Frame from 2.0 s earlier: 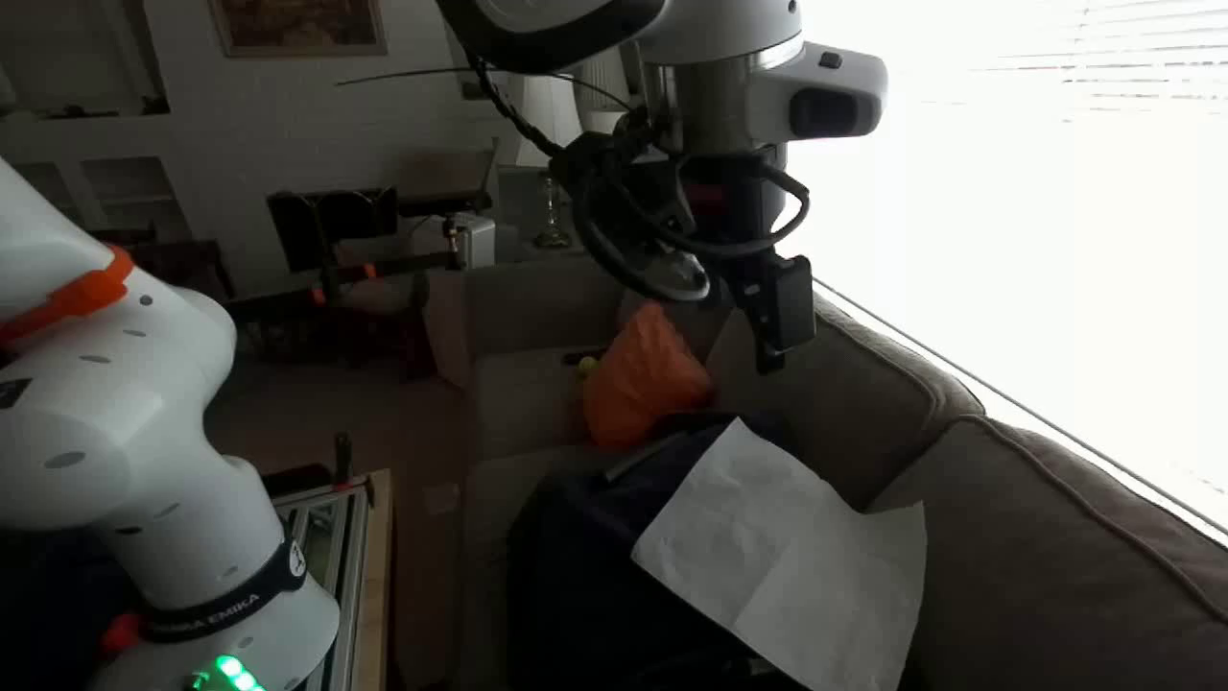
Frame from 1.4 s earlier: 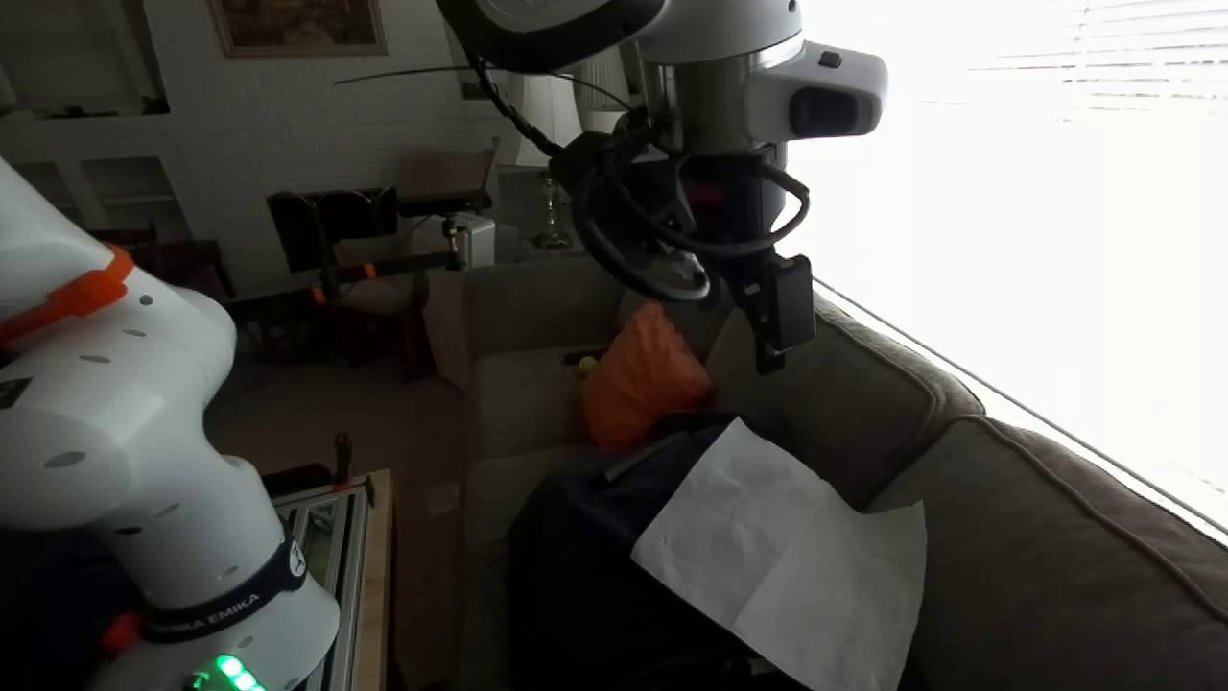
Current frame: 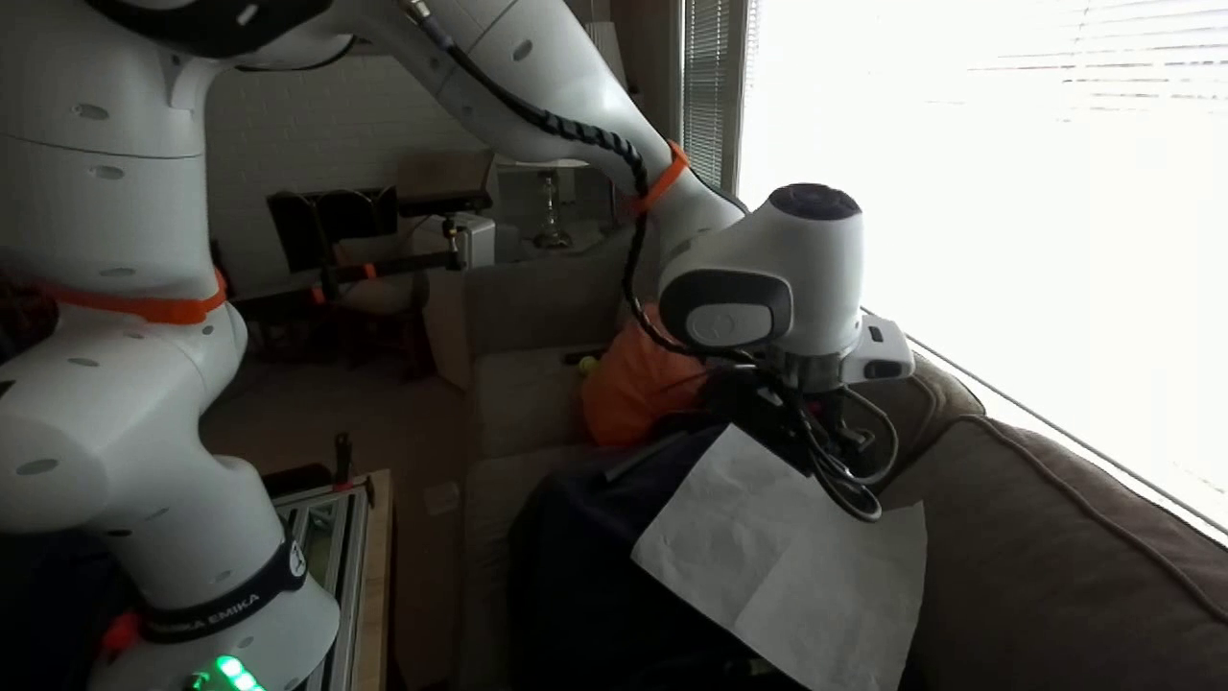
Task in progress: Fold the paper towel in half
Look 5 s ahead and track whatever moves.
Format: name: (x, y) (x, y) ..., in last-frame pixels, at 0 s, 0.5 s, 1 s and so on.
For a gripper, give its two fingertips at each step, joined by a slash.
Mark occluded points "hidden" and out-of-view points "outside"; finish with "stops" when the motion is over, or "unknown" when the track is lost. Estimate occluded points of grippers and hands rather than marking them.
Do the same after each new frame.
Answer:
white paper towel: (791, 557) (791, 557) (791, 557) (791, 557) (791, 557) (791, 557) (791, 557) (792, 558) (794, 558) (812, 532) (875, 457)
gripper: (836, 485)/(777, 444) (834, 528)/(776, 483) (816, 550)/(767, 507) (812, 554)/(761, 507) (822, 552)/(767, 503) (818, 556)/(771, 514) (809, 561)/(773, 527) (801, 565)/(775, 541) (795, 549)/(795, 549) (803, 527)/(802, 526) (873, 388)/(872, 387)

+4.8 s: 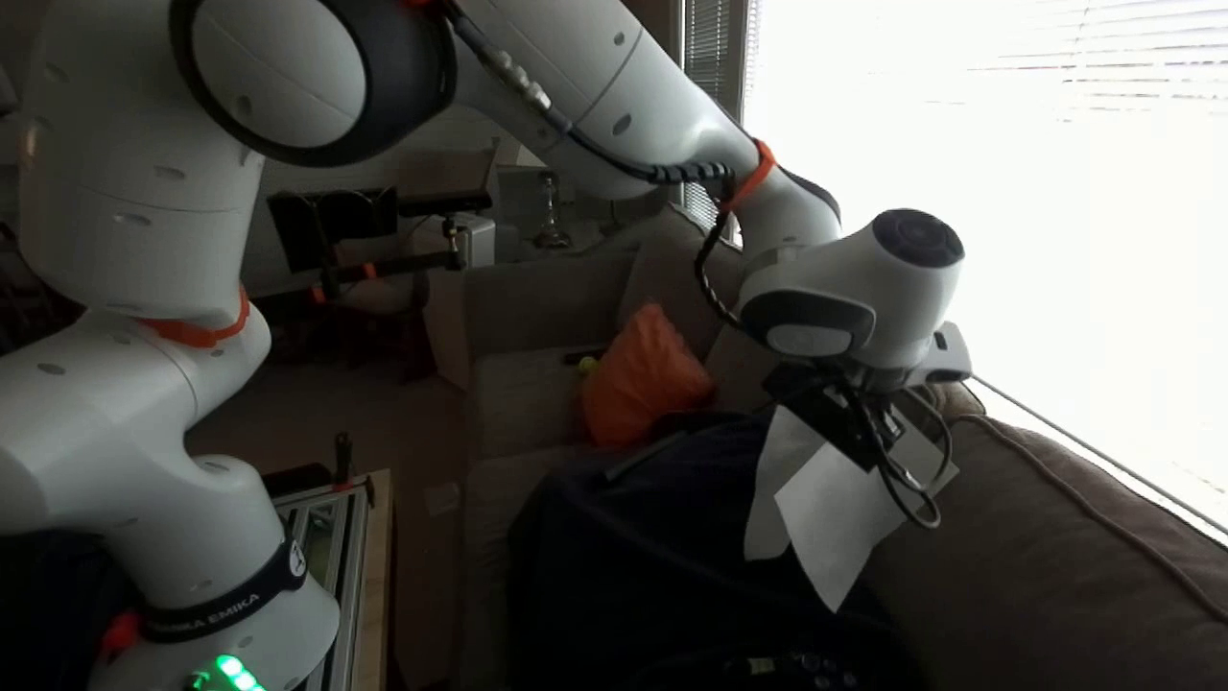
white paper towel: (840, 488) (927, 410) (862, 438) (817, 468) (798, 467) (781, 464) (771, 464) (767, 476) (769, 485) (772, 492) (772, 500)
gripper: (838, 440)/(838, 440) (897, 358)/(896, 358) (807, 419)/(807, 419) (751, 462)/(751, 462) (732, 453)/(720, 451) (746, 425)/(700, 409) (756, 419)/(697, 393) (744, 439)/(686, 413) (751, 452)/(694, 430) (777, 450)/(722, 435) (771, 458)/(717, 442)

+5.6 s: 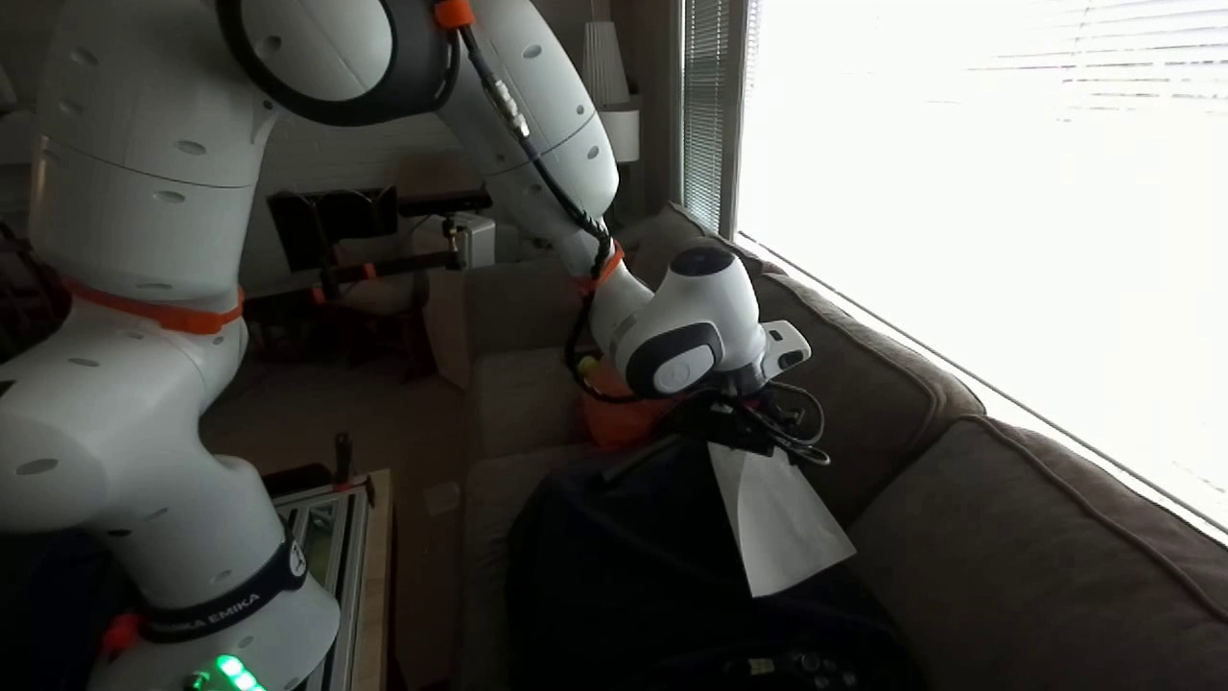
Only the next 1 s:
white paper towel: (773, 509) (759, 506) (746, 503)
gripper: (792, 458)/(736, 445) (742, 447)/(687, 421) (765, 446)/(707, 412)

